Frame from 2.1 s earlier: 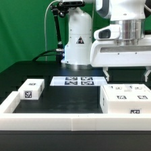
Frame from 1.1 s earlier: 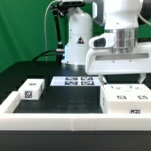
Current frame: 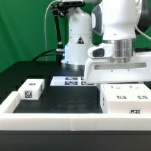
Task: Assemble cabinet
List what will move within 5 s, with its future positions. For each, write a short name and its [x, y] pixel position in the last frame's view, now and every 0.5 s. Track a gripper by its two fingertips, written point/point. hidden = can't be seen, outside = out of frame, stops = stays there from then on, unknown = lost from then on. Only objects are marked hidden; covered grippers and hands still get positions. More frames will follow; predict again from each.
white cabinet body with two doors: [128, 100] [128, 100] [128, 100] [128, 99] [128, 97] [127, 95] [127, 92] [127, 89] [127, 85] [126, 83] [127, 81]
gripper: [106, 98]/[134, 97] [105, 98]/[133, 97] [116, 98]/[124, 97] [116, 98]/[124, 97] [116, 88]/[124, 87] [116, 90]/[124, 89] [117, 75]/[125, 75] [116, 67]/[124, 67] [117, 64]/[125, 64] [117, 58]/[126, 58] [118, 53]/[127, 53]

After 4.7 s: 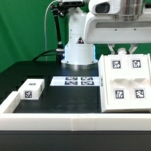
white cabinet body with two doors: [126, 83] [128, 80] [126, 81] [125, 83] [125, 85] [125, 86] stops
gripper: [117, 58]/[126, 58] [119, 54]/[127, 54] [117, 54]/[126, 54] [118, 55]/[126, 55] [119, 55]/[128, 56] [111, 55]/[136, 56] [108, 55]/[139, 56] [108, 52]/[137, 52] [109, 58]/[136, 58] [107, 66]/[134, 66] [105, 68]/[132, 68]

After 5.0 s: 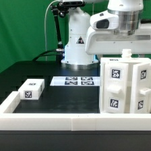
white rectangular cabinet top: [32, 89] [32, 89] [32, 89] [32, 89] [32, 89] [32, 89] [32, 89] [33, 89] [33, 89] [45, 75] [57, 62]
gripper: [105, 68]/[132, 68] [78, 74]/[106, 73] [60, 75]/[88, 75] [33, 77]/[60, 77] [19, 77]/[46, 78] [17, 81]/[44, 81] [19, 85]/[44, 85] [23, 86]/[42, 86] [24, 86]/[41, 86] [37, 66]/[56, 66] [49, 56]/[68, 56]

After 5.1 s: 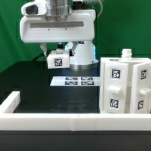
white rectangular cabinet top: [59, 59] [83, 35] [96, 31] [114, 34] [124, 39] [128, 43] [131, 45] [130, 45] [130, 46] [131, 48] [131, 49]
gripper: [49, 56]/[68, 56] [70, 34]/[91, 34] [91, 25]/[113, 25] [100, 26]/[123, 27] [111, 36]/[135, 37] [116, 40]/[140, 41] [117, 41]/[141, 41] [117, 40]/[140, 41] [117, 42]/[141, 43] [118, 43]/[142, 44] [118, 46]/[142, 46]

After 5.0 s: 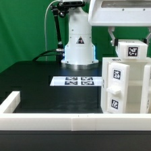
white rectangular cabinet top: [131, 49] [131, 49] [131, 49] [130, 49] [130, 49] [130, 49] [131, 49] [130, 49] [126, 50] stops
gripper: [118, 46]/[142, 46] [118, 46]/[142, 46] [118, 46]/[142, 46] [119, 45]/[142, 47] [122, 45]/[140, 48] [126, 45]/[137, 48] [130, 45]/[133, 48] [134, 45]/[133, 48] [136, 44]/[137, 48] [138, 38]/[142, 41] [134, 38]/[150, 41]

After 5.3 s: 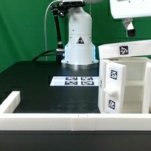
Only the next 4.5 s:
white rectangular cabinet top: [126, 50] [126, 50] [126, 50] [126, 50] [126, 50] [126, 50] [126, 50] [126, 49] [129, 50] [130, 50]
gripper: [132, 37]/outside [128, 38]/outside [126, 39]/outside [127, 40]/outside [131, 42]/[146, 38] [132, 46]/[137, 42] [130, 50]/[135, 45] [129, 49]/[135, 46] [123, 49]/[141, 47] [118, 49]/[143, 48]

